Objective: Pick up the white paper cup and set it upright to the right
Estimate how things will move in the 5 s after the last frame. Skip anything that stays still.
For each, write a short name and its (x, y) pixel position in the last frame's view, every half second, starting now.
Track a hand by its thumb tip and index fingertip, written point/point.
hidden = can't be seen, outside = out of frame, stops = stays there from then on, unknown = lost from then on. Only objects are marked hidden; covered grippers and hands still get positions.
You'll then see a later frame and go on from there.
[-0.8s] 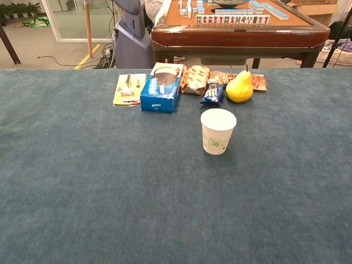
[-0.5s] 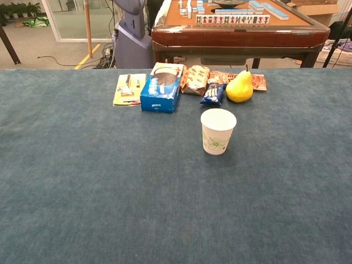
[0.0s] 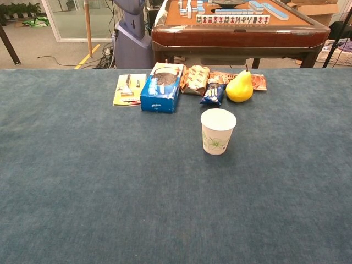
white paper cup: (218, 131) (218, 131) (218, 131) (218, 131) (218, 130) (218, 130) (223, 129) (249, 122) (285, 121) (285, 132) (268, 132)
robot hand: outside (337, 117)/(310, 81) (283, 126)/(257, 92) (237, 134)/(212, 102) (227, 136)/(203, 108) (224, 133)/(204, 111) (228, 128)/(212, 112) (255, 120)/(238, 107) (290, 120)/(271, 110) (299, 133)/(265, 113) (296, 136)/(253, 97)

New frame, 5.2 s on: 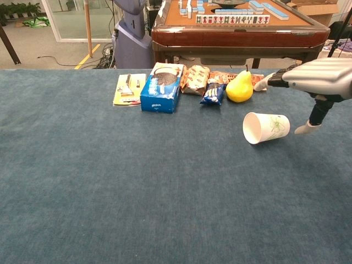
white paper cup: (265, 128) (263, 125) (263, 124) (263, 124) (263, 124) (268, 119) (285, 113) (294, 110) (288, 116) (280, 123) (280, 123)
robot hand: (295, 133)/(256, 89) (305, 126)/(281, 95) (292, 129)/(276, 104) (283, 131)/(269, 109) (278, 133)/(266, 113) (283, 125)/(270, 108) (300, 114)/(282, 102) (309, 108)/(287, 101) (304, 110)/(272, 98) (310, 110)/(271, 89) (337, 101)/(319, 79)

